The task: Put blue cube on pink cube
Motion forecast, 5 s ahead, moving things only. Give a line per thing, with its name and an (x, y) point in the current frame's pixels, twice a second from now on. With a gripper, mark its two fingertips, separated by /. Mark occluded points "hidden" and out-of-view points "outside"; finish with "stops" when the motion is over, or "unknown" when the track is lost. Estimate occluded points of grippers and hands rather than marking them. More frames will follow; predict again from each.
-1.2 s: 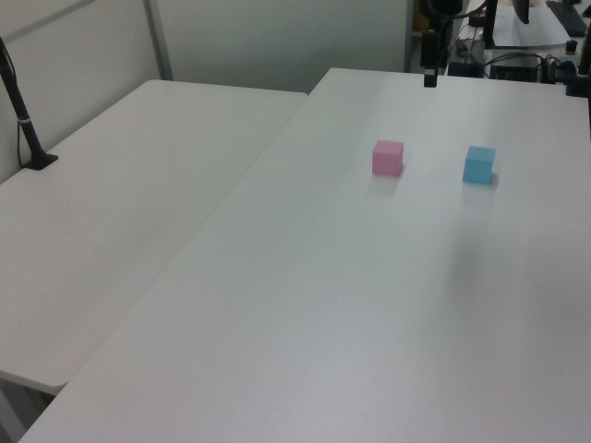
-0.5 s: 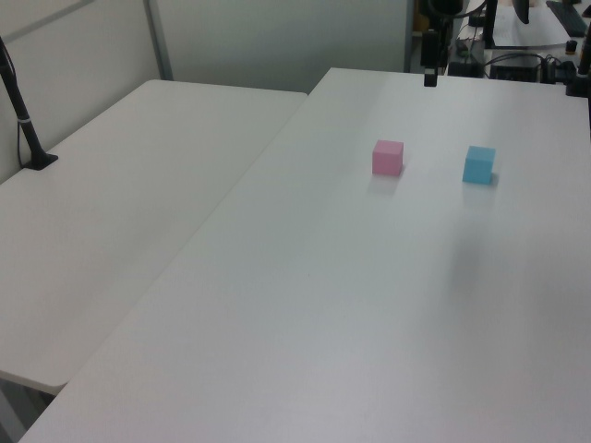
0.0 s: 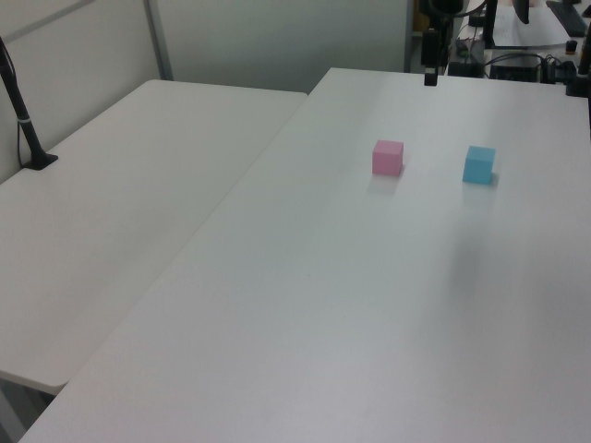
blue cube: (479, 164) (479, 164) (479, 164) (479, 164) (479, 164) (479, 164) (481, 158) (488, 119) (473, 64) (415, 83) (393, 113)
gripper: (440, 66)/(430, 85) (470, 60)/(462, 79) (502, 45)/(494, 64) (494, 95)/(487, 115) (490, 147)/(485, 167) (488, 150)/(482, 169) (481, 163)/(477, 176) (493, 121)/(490, 133) (482, 60)/(479, 71) (420, 81)/(416, 92) (393, 117)/(388, 128)

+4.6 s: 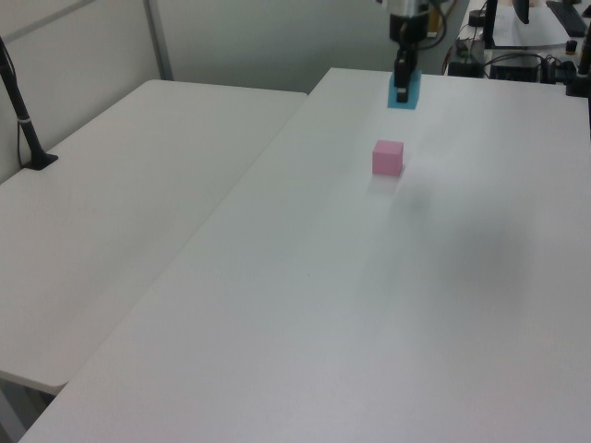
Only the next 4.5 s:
blue cube: (404, 90) (390, 120) (389, 129) stops
gripper: (407, 91)/(402, 102) (391, 122)/(386, 133) (392, 130)/(386, 142) (394, 131)/(388, 143) (392, 126)/(383, 143) (393, 129)/(384, 147) (400, 110)/(391, 128) (422, 69)/(414, 86) (426, 56)/(413, 73) (446, 46)/(432, 64)

